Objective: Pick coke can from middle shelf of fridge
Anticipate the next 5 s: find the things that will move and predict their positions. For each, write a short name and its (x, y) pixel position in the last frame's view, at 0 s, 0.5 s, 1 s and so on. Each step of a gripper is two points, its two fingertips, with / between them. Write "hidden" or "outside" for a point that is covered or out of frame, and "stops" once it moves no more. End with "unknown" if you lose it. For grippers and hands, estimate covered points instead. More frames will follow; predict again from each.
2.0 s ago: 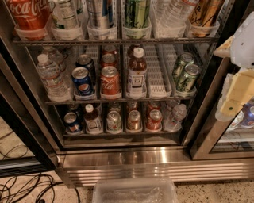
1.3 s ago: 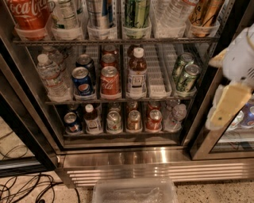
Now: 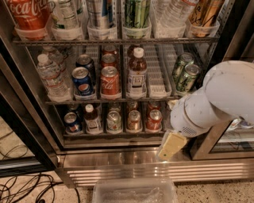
robot gripper with yellow fingers: (161, 159)/(168, 103) (144, 161)/(159, 106) (118, 159)/(144, 107) (100, 149)/(133, 101) (86, 142)/(125, 98) (85, 140)/(126, 98) (83, 137)/(125, 95) (83, 130)/(125, 94) (83, 123)/(124, 92) (84, 116)/(123, 91) (89, 110)/(121, 90)

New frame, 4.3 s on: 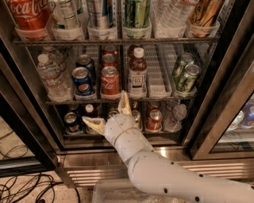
robot gripper with yellow fingers: (83, 118)/(123, 91) (87, 112)/(122, 90) (92, 106)/(120, 90) (94, 100)/(119, 89) (93, 95)/(120, 83) (93, 92)/(120, 81) (94, 89)/(121, 79) (95, 86)/(122, 77) (94, 83)/(121, 74) (97, 82)/(120, 74) (97, 82)/(120, 74)

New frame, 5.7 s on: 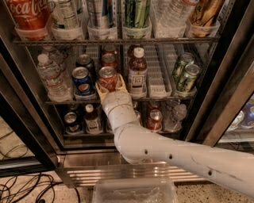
red Coca-Cola can: (109, 81) (109, 73) (113, 74) (119, 81) (126, 91) (129, 95) (129, 97) (130, 104) (130, 118) (129, 123) (127, 128)
red Coca-Cola can: (110, 68) (110, 68) hidden (110, 78) (110, 81) stops
red Coca-Cola can: (110, 57) (110, 57) (111, 60) (111, 65) (111, 68) stops
robot gripper with yellow fingers: (97, 82)/(119, 74) (95, 74)/(120, 66) (100, 76)/(125, 66) (106, 84)/(131, 72) (114, 96)/(137, 80) (116, 101)/(138, 84) (116, 102)/(138, 85) (118, 109)/(139, 91) (118, 123)/(137, 103) (117, 130)/(135, 106) (117, 137)/(133, 109)

